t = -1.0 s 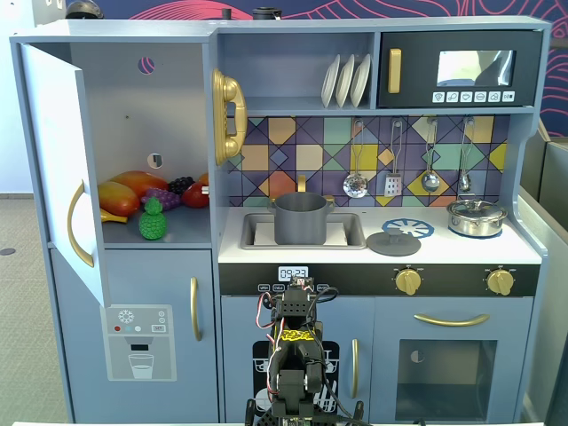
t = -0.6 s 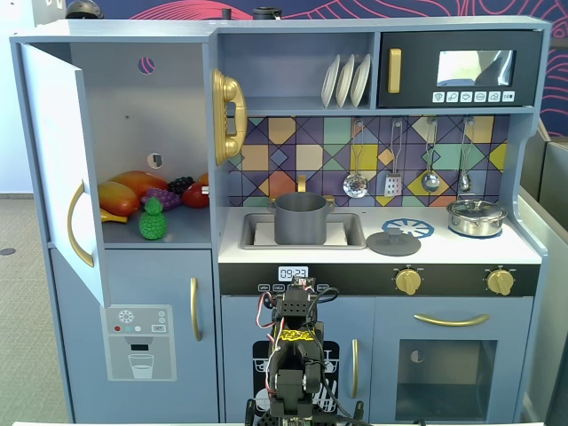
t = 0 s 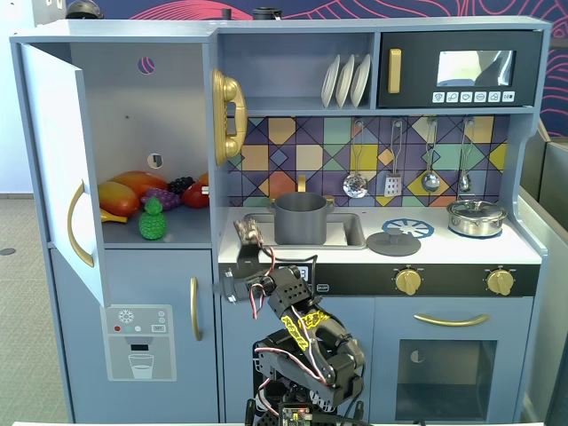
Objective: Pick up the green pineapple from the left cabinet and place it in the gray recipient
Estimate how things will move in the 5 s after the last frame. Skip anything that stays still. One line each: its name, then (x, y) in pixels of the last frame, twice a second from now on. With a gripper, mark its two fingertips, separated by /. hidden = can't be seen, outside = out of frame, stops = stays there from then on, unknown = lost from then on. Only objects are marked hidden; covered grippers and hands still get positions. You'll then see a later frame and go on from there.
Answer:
green toy pineapple: (153, 220) (153, 220) (153, 220) (153, 220) (153, 220) (153, 220) (153, 220) (151, 216) (150, 212) (182, 196) (258, 175)
black robot gripper: (216, 288)/(223, 286) (162, 254)/(171, 252) (156, 246)/(194, 233) (147, 240)/(184, 226) (137, 234)/(174, 220) (131, 230)/(167, 217) (129, 230)/(165, 217) (129, 225)/(162, 214) (129, 221)/(160, 212) (163, 205)/(192, 196) (241, 173)/(269, 173)

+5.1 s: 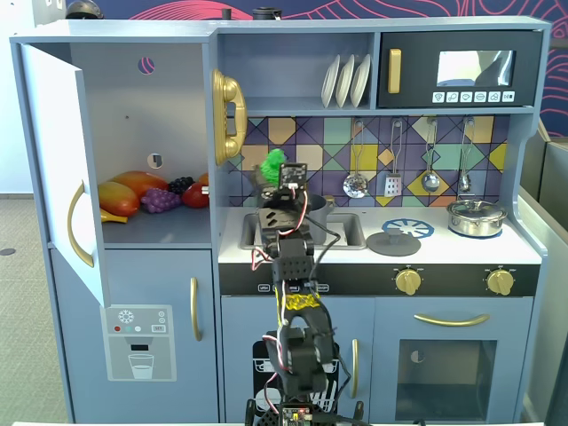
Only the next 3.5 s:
green toy pineapple: (274, 170) (298, 176) (295, 191) (294, 200) hidden (304, 220) hidden hidden
black robot gripper: (257, 167)/(285, 169) (285, 176)/(311, 178) (282, 176)/(317, 184) (279, 185)/(321, 194) (284, 231)/(313, 235) (292, 286)/(299, 286) (291, 300)/(296, 300) (291, 300)/(296, 300)

